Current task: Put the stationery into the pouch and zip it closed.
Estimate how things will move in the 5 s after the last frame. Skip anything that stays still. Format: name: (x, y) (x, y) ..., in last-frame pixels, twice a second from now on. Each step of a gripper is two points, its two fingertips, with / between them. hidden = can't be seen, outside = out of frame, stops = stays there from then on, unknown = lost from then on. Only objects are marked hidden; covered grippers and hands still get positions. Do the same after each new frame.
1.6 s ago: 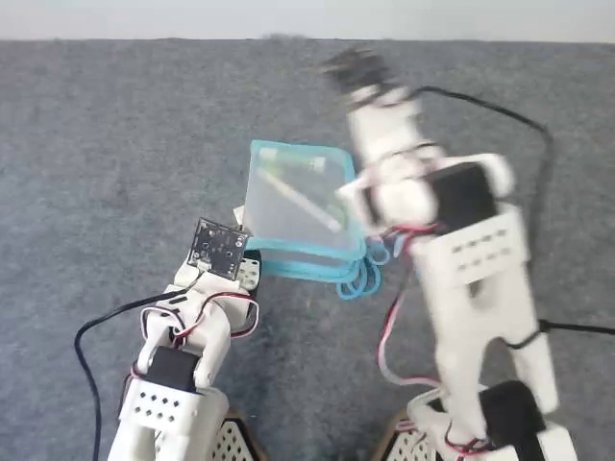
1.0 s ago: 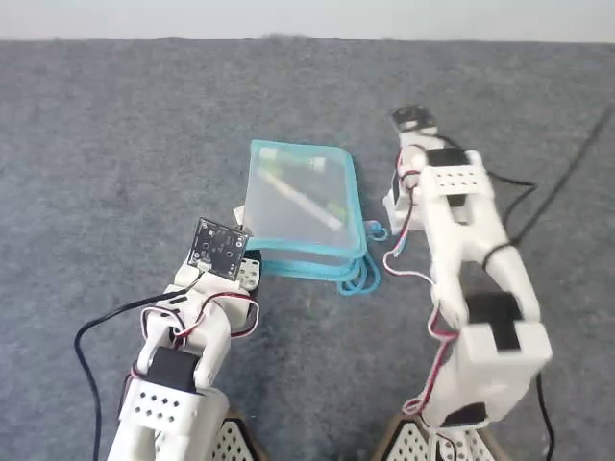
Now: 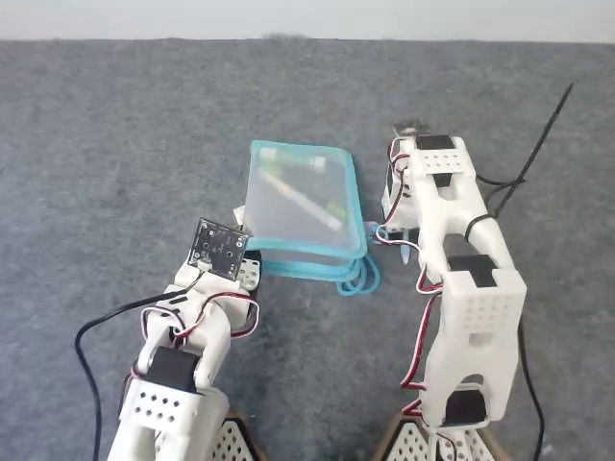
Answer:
translucent pouch with blue trim: (304, 211) (304, 211) (304, 211) (304, 211) (304, 211) (303, 210) (302, 209) (302, 208) (278, 206) (215, 200) (155, 200)
light blue pen: (406, 209) (372, 240) (339, 271) (333, 274) (333, 270) (319, 247) (305, 224) (300, 215) (277, 209) (215, 195) (156, 188)
white pen with green tip: (300, 200) (300, 200) (300, 200) (300, 200) (300, 200) (300, 200) (300, 200) (300, 200) (278, 197) (217, 188) (156, 180)
green glue stick: (292, 159) (292, 159) (292, 159) (292, 159) (292, 159) (292, 159) (291, 158) (291, 158) (270, 157) (210, 158) (142, 166)
left gripper: (244, 240)/(250, 242) (244, 240)/(250, 242) (244, 240)/(250, 242) (244, 240)/(250, 242) (244, 240)/(250, 242) (244, 240)/(250, 242) (244, 240)/(250, 242) (244, 240)/(250, 242) (217, 233)/(223, 234) (146, 221)/(153, 220) (91, 228)/(97, 226)
right gripper: (403, 210)/(410, 209) (366, 240)/(372, 236) (328, 271)/(333, 263) (321, 271)/(327, 264) (322, 263)/(329, 257) (323, 243)/(336, 233) (324, 223)/(343, 208) (309, 247)/(327, 230) (292, 286)/(305, 269) (290, 291)/(300, 277) (275, 257)/(291, 241)

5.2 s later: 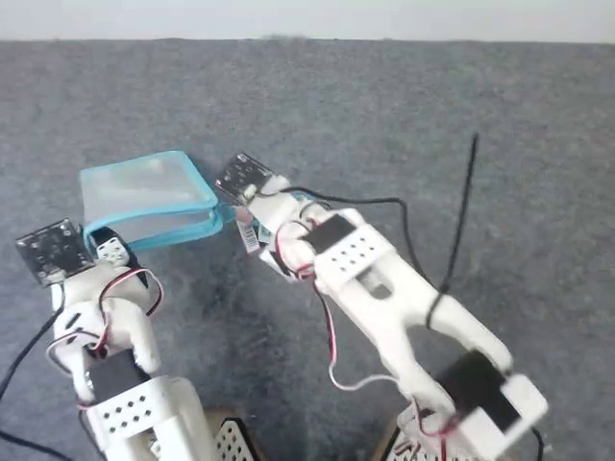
translucent pouch with blue trim: (147, 202) (152, 200) (152, 200) (152, 200) (154, 200) (150, 199) (152, 199) (151, 197) (148, 198) (184, 195) (219, 192)
light blue pen: (148, 189) (153, 187) (153, 187) (153, 187) (153, 187) (151, 186) (152, 185) (151, 183) (148, 185) (183, 186) (217, 187)
white pen with green tip: (148, 181) (152, 180) (152, 180) (152, 180) (152, 180) (150, 179) (151, 178) (150, 176) (147, 178) (181, 179) (215, 180)
green glue stick: (134, 168) (136, 166) (136, 166) (136, 166) (136, 166) (131, 167) (133, 167) (134, 166) (128, 168) (162, 161) (196, 154)
left gripper: (86, 230)/(92, 228) (90, 227)/(97, 224) (90, 227)/(97, 224) (90, 227)/(97, 224) (90, 227)/(97, 224) (90, 227)/(97, 224) (92, 229)/(99, 226) (92, 229)/(99, 226) (92, 229)/(99, 226) (129, 226)/(135, 225) (165, 224)/(172, 224)
right gripper: (252, 243)/(270, 227) (234, 236)/(255, 220) (231, 237)/(253, 221) (231, 237)/(252, 221) (231, 246)/(241, 237) (268, 229)/(283, 218) (235, 240)/(258, 225) (225, 229)/(246, 215) (239, 230)/(251, 223) (271, 245)/(283, 237) (303, 260)/(315, 250)

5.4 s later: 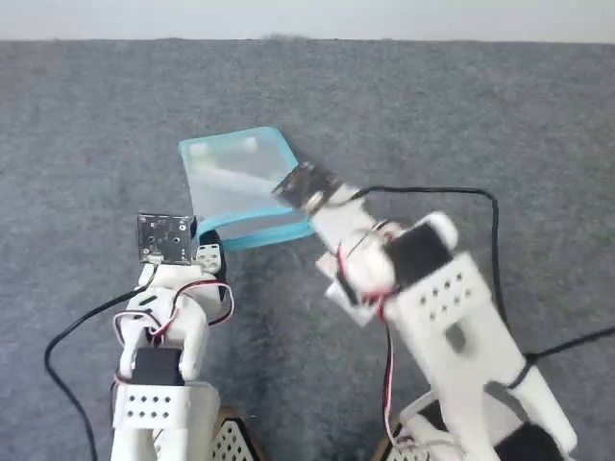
translucent pouch with blue trim: (248, 189) (266, 193) (272, 193) (268, 191) (275, 193) (279, 197) stops
light blue pen: (245, 187) (262, 190) (267, 187) (262, 184) (271, 187) stops
pink and white eraser: (335, 269) hidden hidden hidden (262, 200) stops
white pen with green tip: (242, 181) (260, 183) (264, 180) (259, 178) (269, 181) stops
green glue stick: (224, 148) (244, 148) (247, 146) (240, 145) (249, 144) stops
left gripper: (194, 222)/(201, 223) (217, 228)/(224, 229) (232, 230)/(237, 232) (234, 227)/(240, 229) (232, 229)/(238, 231) (233, 235)/(239, 237) stops
right gripper: (329, 272)/(340, 261) (280, 259)/(291, 249) (270, 219)/(282, 210) (263, 207)/(285, 193) (324, 191)/(349, 174) (347, 214)/(370, 198) (343, 229)/(363, 213) (336, 238)/(352, 222) (331, 242)/(344, 228) (348, 229)/(354, 223) (382, 246)/(386, 239)

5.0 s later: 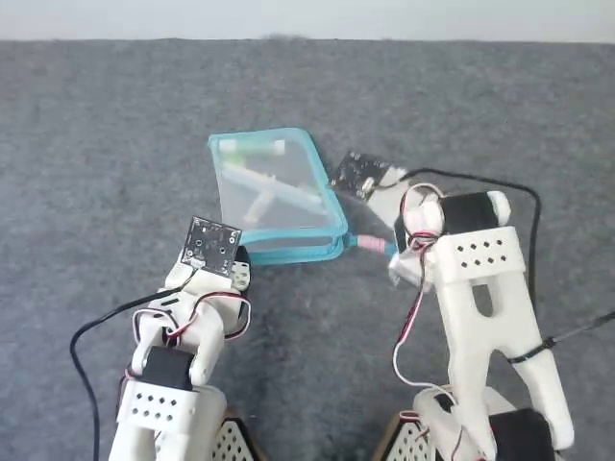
translucent pouch with blue trim: (279, 197) (279, 197) (279, 197) (279, 197) (279, 197) (281, 196) (303, 209) (320, 221) (312, 222) (295, 212) (293, 211)
light blue pen: (274, 190) (274, 190) (274, 190) (274, 190) (274, 190) (276, 190) (301, 206) (322, 219) (316, 220) (298, 209) (295, 207)
pink and white eraser: (262, 204) (262, 204) (262, 204) (262, 204) (262, 204) (263, 204) (274, 208) (282, 208) (276, 196) (255, 190) (254, 189)
white pen with green tip: (272, 183) (272, 183) (272, 183) (272, 183) (272, 183) (274, 183) (303, 197) (326, 208) (320, 207) (301, 198) (298, 197)
green glue stick: (252, 146) (252, 146) (252, 146) (252, 146) (252, 146) (254, 146) (303, 160) (342, 171) (333, 165) (312, 154) (308, 154)
left gripper: (234, 236)/(239, 238) (234, 236)/(239, 238) (234, 236)/(239, 238) (234, 236)/(239, 238) (234, 236)/(239, 238) (234, 236)/(239, 238) (234, 239)/(240, 241) (236, 243)/(242, 245) (237, 245)/(243, 247) (218, 239)/(223, 241) (215, 239)/(221, 241)
right gripper: (382, 246)/(386, 239) (333, 259)/(346, 244) (337, 256)/(350, 242) (339, 253)/(350, 242) (342, 248)/(347, 242) (352, 238)/(357, 232) (347, 271)/(352, 264) (337, 304)/(341, 296) (311, 327)/(316, 317) (325, 300)/(338, 284) (327, 292)/(342, 278)

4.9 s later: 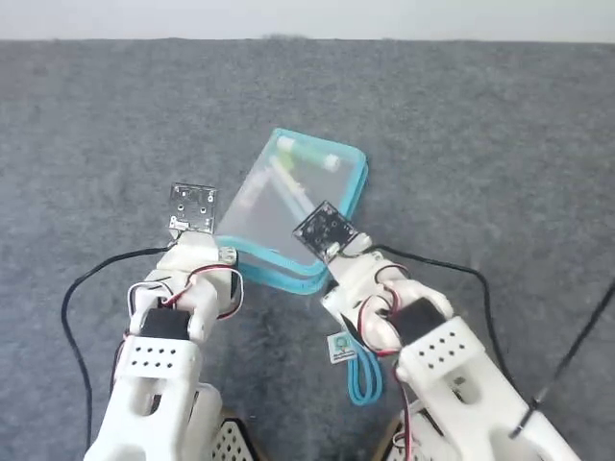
translucent pouch with blue trim: (293, 211) (293, 211) (293, 211) (293, 211) (293, 211) (293, 211) (289, 209) (280, 203) (276, 200) (277, 201) (271, 198)
light blue pen: (295, 207) (295, 207) (295, 207) (295, 207) (295, 207) (295, 207) (291, 205) (283, 198) (280, 196) (280, 197) (272, 193)
pink and white eraser: (254, 189) (254, 189) (254, 189) (254, 189) (254, 189) (254, 189) (249, 188) (240, 186) (236, 184) (236, 184) (230, 184)
white pen with green tip: (298, 197) (298, 197) (298, 197) (298, 197) (298, 197) (298, 197) (294, 194) (285, 187) (281, 185) (281, 185) (274, 182)
green glue stick: (308, 154) (308, 154) (308, 154) (308, 154) (308, 154) (308, 154) (302, 151) (287, 146) (280, 143) (280, 143) (269, 141)
right gripper: (329, 293)/(343, 279) (321, 296)/(330, 287) (324, 294)/(330, 289) (329, 290)/(337, 282) (326, 292)/(338, 281) (323, 293)/(334, 283) (320, 282)/(327, 275) (322, 269)/(328, 263) (307, 269)/(318, 259) (306, 276)/(321, 264) (314, 266)/(321, 259)

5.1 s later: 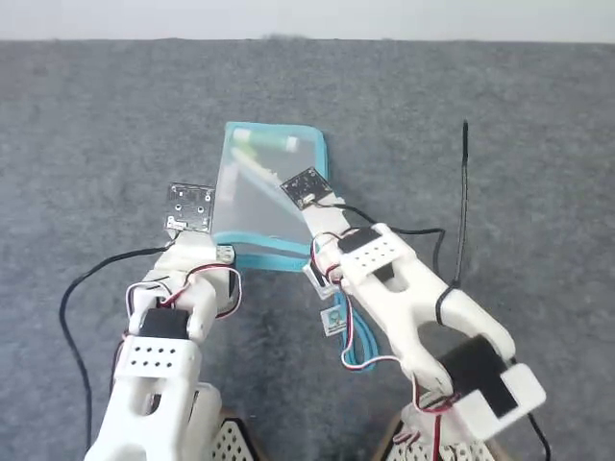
translucent pouch with blue trim: (270, 197) (293, 206) (315, 215) (294, 206) (292, 204) stops
light blue pen: (270, 192) (293, 207) (315, 222) (294, 204) (294, 195) stops
pink and white eraser: (229, 183) (255, 192) (281, 201) (257, 179) stops
white pen with green tip: (272, 181) (297, 193) (322, 206) (295, 183) stops
green glue stick: (266, 140) (308, 154) (350, 168) (302, 148) stops
right gripper: (315, 263)/(321, 257) (302, 274)/(307, 268) (288, 285)/(293, 279) (290, 354)/(293, 345) (309, 300)/(320, 283) (290, 272)/(304, 256) (298, 276)/(313, 260) (314, 278)/(329, 263) (312, 275)/(328, 261) (305, 282)/(320, 267) (300, 285)/(315, 271)

